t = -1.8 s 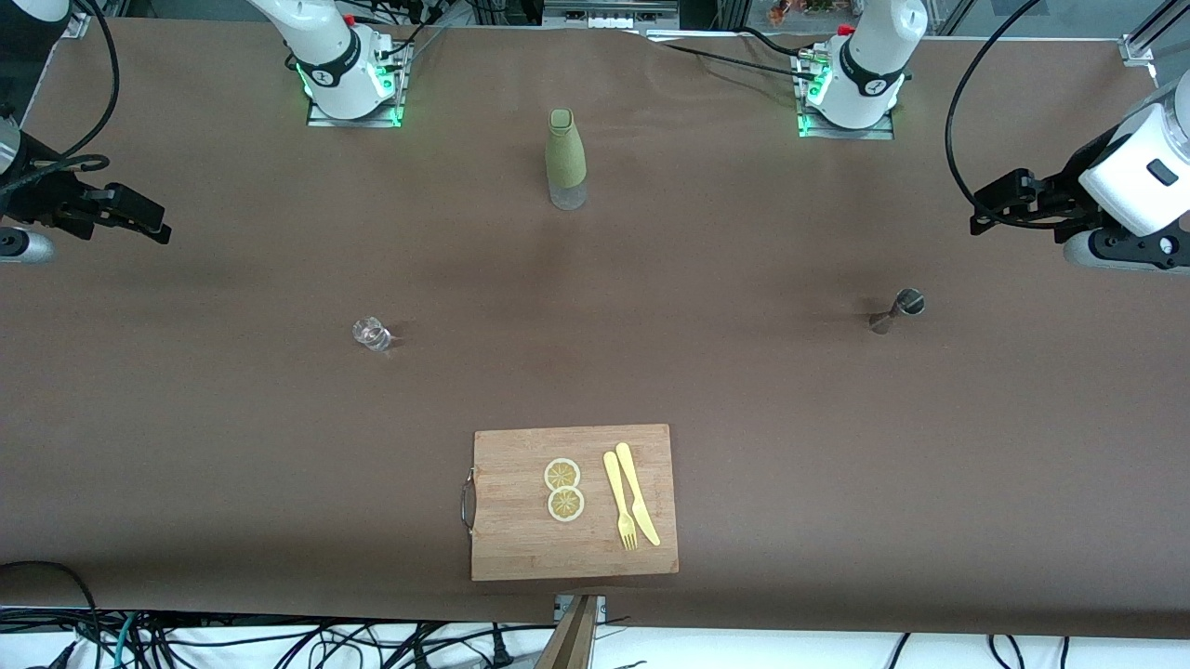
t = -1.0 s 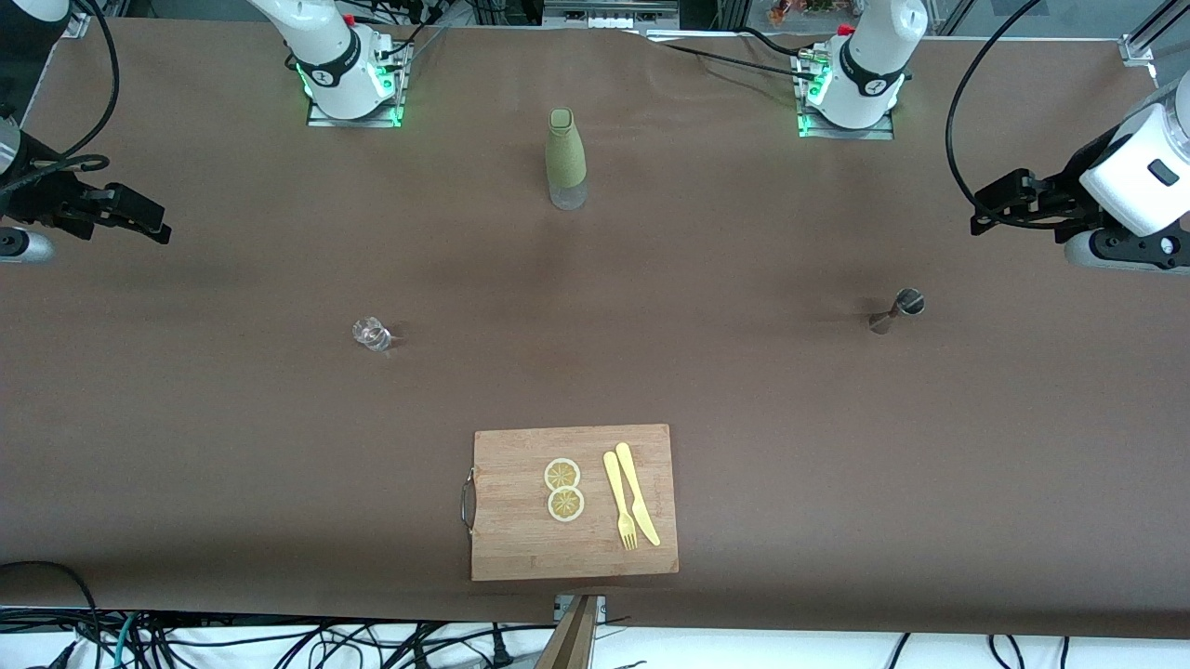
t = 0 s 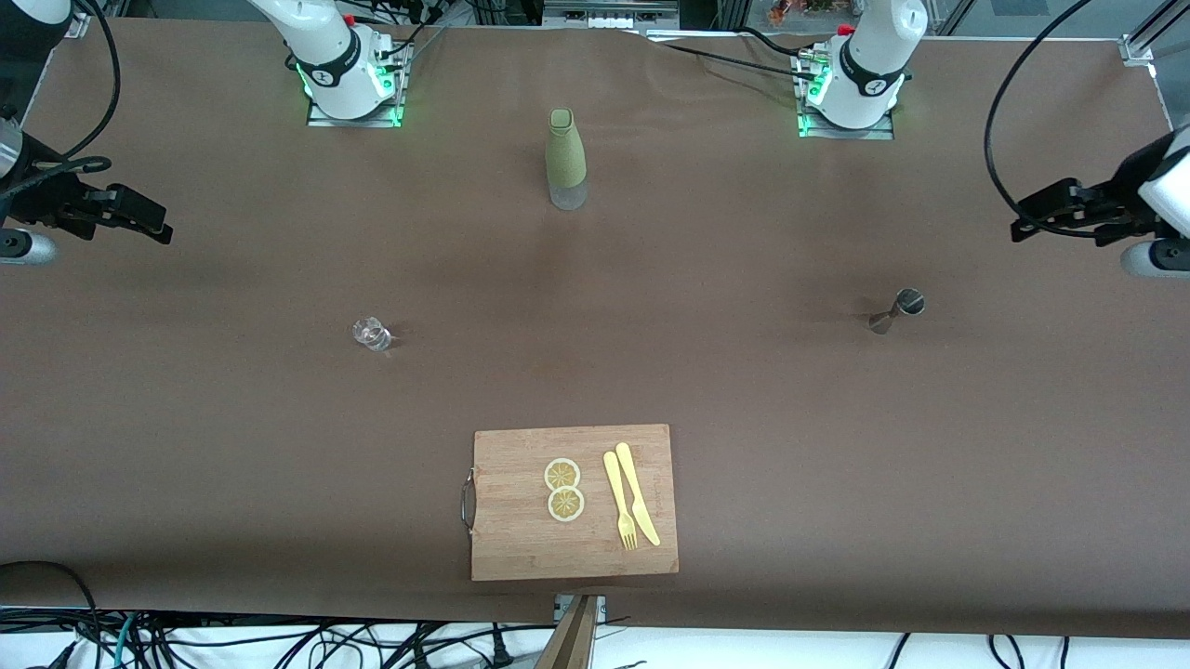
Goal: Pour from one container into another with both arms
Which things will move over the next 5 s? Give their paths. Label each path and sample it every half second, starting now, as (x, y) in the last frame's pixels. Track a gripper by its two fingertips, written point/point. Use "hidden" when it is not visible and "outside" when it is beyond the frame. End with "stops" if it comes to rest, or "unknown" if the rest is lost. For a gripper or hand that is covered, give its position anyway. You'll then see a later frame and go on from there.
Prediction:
robot's left gripper: (1015, 233)/(1092, 237) (1071, 229)/(1139, 251) (1084, 221)/(1126, 264) (1054, 230)/(1067, 286) (1008, 263)/(1009, 317) (972, 285)/(975, 335) (927, 292)/(931, 339) (896, 293)/(898, 339) (893, 291)/(893, 337) (888, 288)/(888, 332) (884, 294)/(884, 324)
robot's right gripper: (94, 234)/(165, 238) (95, 234)/(166, 238) (97, 235)/(167, 239) (123, 245)/(189, 248) (151, 278)/(205, 254) (188, 313)/(209, 265) (248, 336)/(249, 282) (300, 348)/(295, 298) (354, 342)/(344, 295) (362, 348)/(351, 302) (378, 354)/(367, 309)

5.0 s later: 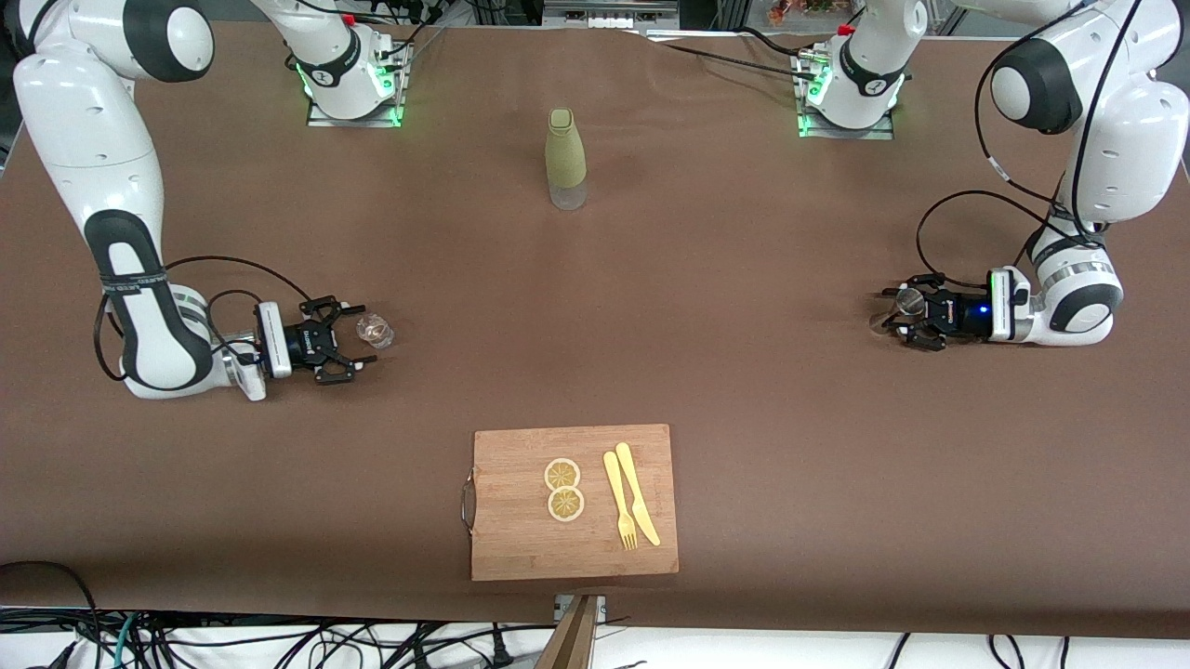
small clear glass: (376, 333) (374, 333) (372, 332) (380, 335) (406, 347) (457, 362) (511, 369) (545, 371) (558, 374) (562, 374) (567, 374)
metal jigger: (898, 310) (897, 307) (896, 305) (883, 317) (828, 344) (744, 370) (684, 378) (643, 373) (620, 369) (612, 373) (604, 378)
robot's left gripper: (884, 294)/(884, 324) (884, 297)/(884, 321) (884, 303)/(884, 314) (882, 309)/(882, 321) (814, 344)/(814, 356) (720, 371)/(721, 384) (671, 378)/(673, 391) (625, 370)/(627, 382) (602, 367)/(605, 379) (596, 374)/(600, 387) (592, 381)/(596, 393)
robot's right gripper: (376, 354)/(365, 309) (391, 352)/(379, 308) (397, 336)/(391, 317) (410, 332)/(408, 325) (436, 341)/(434, 334) (493, 362)/(492, 355) (543, 372)/(543, 364) (577, 374)/(578, 366) (585, 389)/(586, 381) stops

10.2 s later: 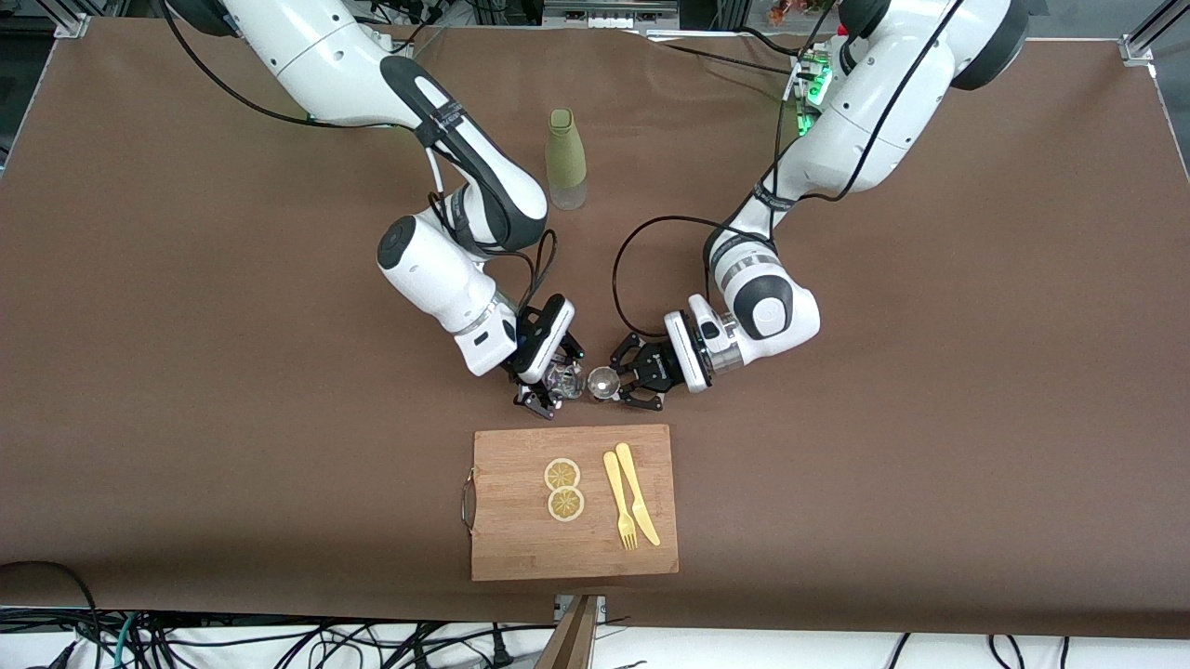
small clear glass: (565, 381) (517, 392) (421, 400) (359, 392) (341, 374) (343, 364) stops
metal jigger: (602, 385) (629, 387) (674, 377) (750, 357) (842, 326) (887, 314) (902, 316) stops
robot's left gripper: (592, 387)/(597, 399) (609, 398)/(614, 410) (649, 387)/(653, 399) (737, 363)/(738, 375) (836, 321)/(836, 333) (885, 309)/(885, 320) (904, 314)/(905, 326) (896, 316)/(896, 327) (895, 316)/(896, 330) (909, 311)/(914, 357) (963, 327)/(967, 377)
robot's right gripper: (574, 403)/(577, 396) (547, 415)/(552, 408) (454, 418)/(456, 411) (384, 399)/(385, 391) (373, 377)/(373, 370) (375, 370)/(375, 351) (346, 375)/(347, 328) (289, 365)/(290, 317) (231, 349)/(235, 297) (192, 318)/(215, 265) (144, 256)/(195, 224)

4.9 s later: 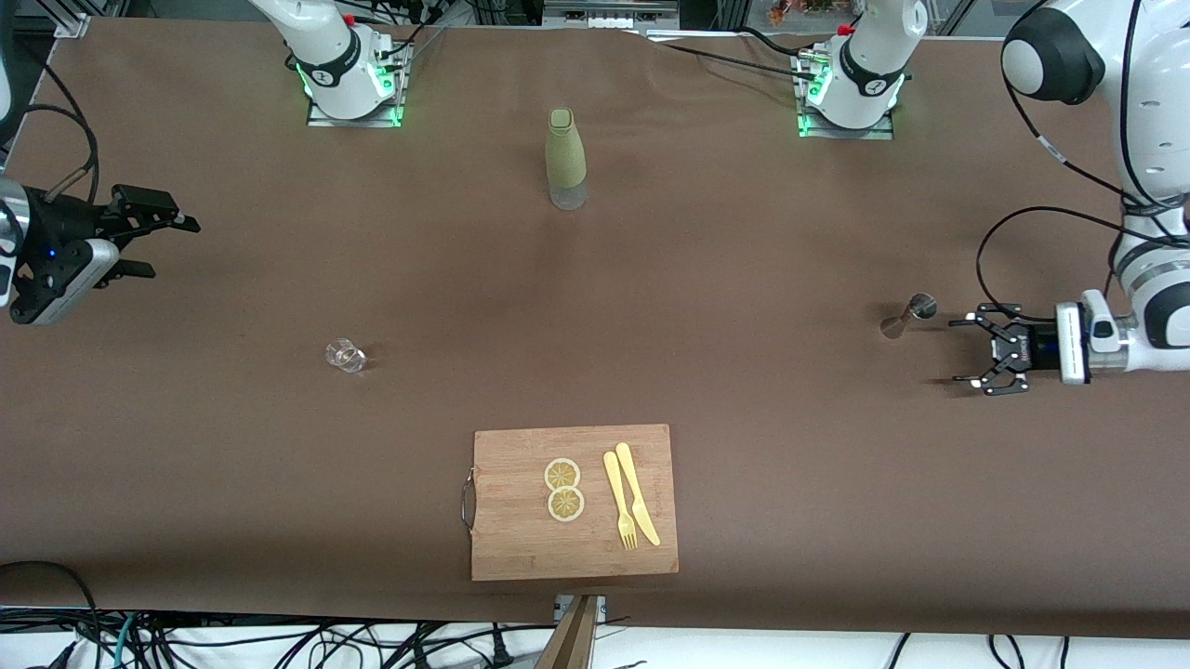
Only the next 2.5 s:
robot's left gripper: (950, 327)/(955, 377) (999, 315)/(1005, 362) (987, 306)/(1016, 340) (961, 284)/(1018, 303) (1004, 235)/(1077, 254) (1001, 238)/(1074, 244)
robot's right gripper: (151, 268)/(195, 228) (138, 240)/(204, 222) (121, 228)/(190, 225) (103, 230)/(175, 230) (90, 233)/(163, 233) (91, 232)/(165, 233)

